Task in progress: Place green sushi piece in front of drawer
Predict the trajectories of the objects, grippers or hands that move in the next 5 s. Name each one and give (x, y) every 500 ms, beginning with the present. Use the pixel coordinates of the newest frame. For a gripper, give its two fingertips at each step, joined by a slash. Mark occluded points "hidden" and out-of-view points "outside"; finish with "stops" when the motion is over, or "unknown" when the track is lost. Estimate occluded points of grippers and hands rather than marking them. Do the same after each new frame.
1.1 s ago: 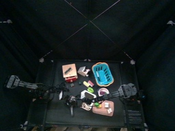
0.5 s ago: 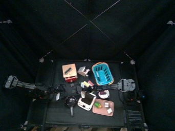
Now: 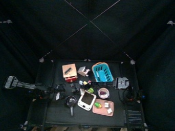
left gripper: (65, 96)/(66, 87) (65, 97)/(66, 85) (65, 96)/(66, 85) (65, 96)/(66, 84) (65, 96)/(66, 84) (65, 96)/(66, 84) (65, 96)/(66, 84) (67, 94)/(66, 84) (71, 91)/(68, 81) (73, 88)/(70, 79) (74, 88)/(71, 79)
right gripper: (74, 91)/(73, 88) (73, 90)/(73, 87) (73, 89)/(72, 86) (73, 90)/(72, 86) (74, 90)/(73, 86) (75, 91)/(74, 86) (72, 94)/(72, 89) (75, 92)/(75, 88) (77, 92)/(77, 88) (78, 92)/(78, 88) (79, 92)/(79, 88)

